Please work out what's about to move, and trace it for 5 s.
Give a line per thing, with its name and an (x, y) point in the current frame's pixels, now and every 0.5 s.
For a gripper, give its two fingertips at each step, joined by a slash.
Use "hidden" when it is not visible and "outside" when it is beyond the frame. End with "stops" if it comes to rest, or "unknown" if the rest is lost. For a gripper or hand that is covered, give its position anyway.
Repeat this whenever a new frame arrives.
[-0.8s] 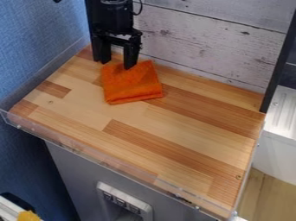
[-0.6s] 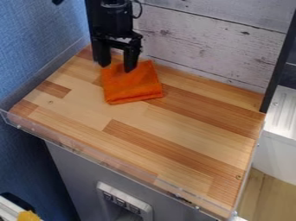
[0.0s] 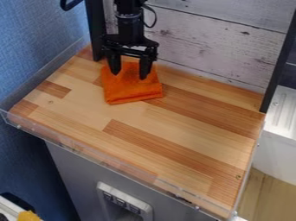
folded orange cloth: (131, 82) (131, 82) (131, 82) (131, 82) (131, 83) (130, 87) (129, 92) stops
black robot gripper: (116, 74)/(142, 79) (125, 77)/(143, 80) (137, 81)/(142, 81) (140, 85)/(144, 85) (141, 90)/(146, 90) (138, 94)/(143, 94) (135, 99)/(140, 99) (122, 88)/(137, 91) (101, 72)/(127, 79) (84, 63)/(110, 72) (79, 58)/(105, 66)

